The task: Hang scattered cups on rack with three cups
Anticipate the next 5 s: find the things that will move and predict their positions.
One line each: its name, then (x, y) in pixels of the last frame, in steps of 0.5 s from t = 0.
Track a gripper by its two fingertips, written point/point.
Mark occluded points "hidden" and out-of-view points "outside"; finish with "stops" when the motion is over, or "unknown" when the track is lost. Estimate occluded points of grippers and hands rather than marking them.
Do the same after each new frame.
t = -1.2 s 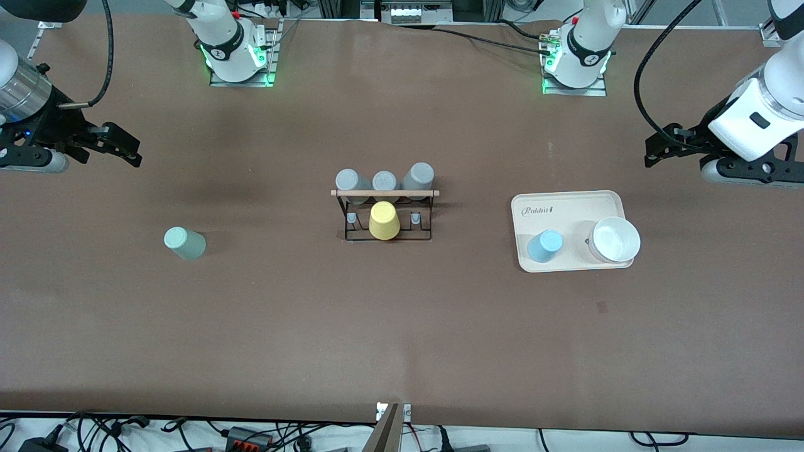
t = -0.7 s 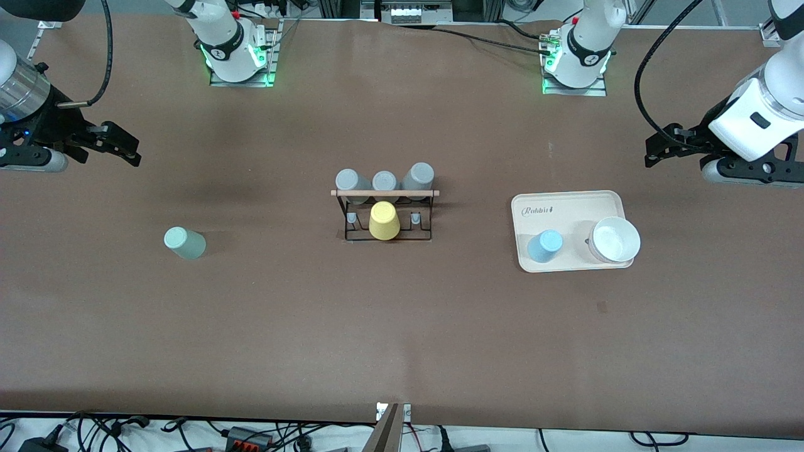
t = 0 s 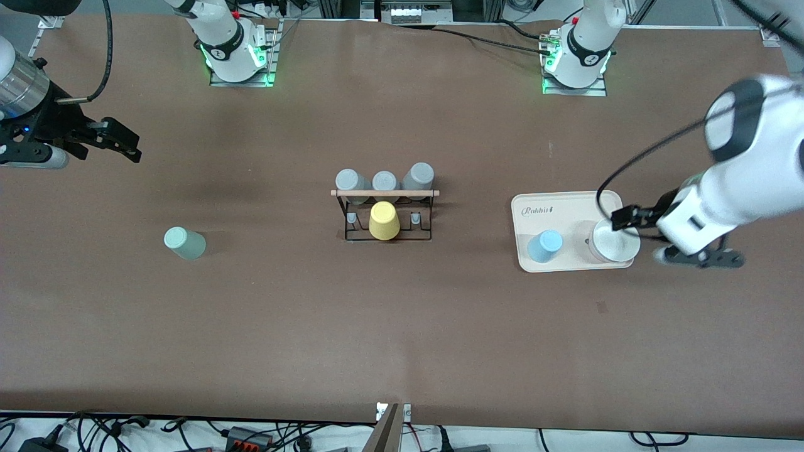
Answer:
light blue cup: (544, 246) (544, 246) (544, 246) (544, 246) (541, 247) (505, 239) (448, 230) (426, 231) hidden hidden (415, 227)
robot's left gripper: (615, 226)/(658, 229) (556, 249)/(592, 253) (536, 244)/(569, 247) (530, 242)/(561, 245) (533, 244)/(557, 247) (496, 237)/(522, 235) (432, 232)/(457, 223) (411, 224)/(436, 216) (406, 216)/(431, 210) (414, 229)/(449, 218) (554, 241)/(593, 229)
robot's right gripper: (87, 155)/(136, 158) (88, 155)/(137, 158) (89, 154)/(137, 157) (89, 154)/(137, 157) (94, 157)/(142, 160) (114, 195)/(158, 199) (142, 237)/(181, 236) (150, 239)/(186, 238) (160, 238)/(191, 236) stops

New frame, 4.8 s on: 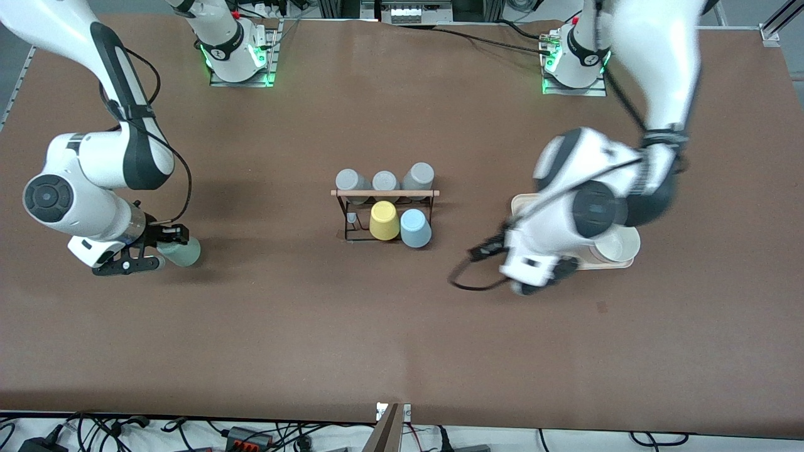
pale green cup: (178, 249) (223, 237) (295, 228) (338, 223) (350, 224) stops
robot's left gripper: (479, 251)/(514, 235) (618, 213)/(662, 207) (622, 181)/(669, 177) (633, 174)/(682, 172) (636, 176)/(685, 173) stops
robot's right gripper: (158, 243)/(183, 241) (197, 232)/(225, 228) (278, 219)/(305, 218) (320, 208)/(346, 210) (338, 208)/(363, 210) (337, 216)/(363, 218) (308, 232)/(347, 232) (169, 221)/(214, 229) (104, 193)/(151, 199) (117, 155)/(164, 159) (101, 162)/(148, 166)

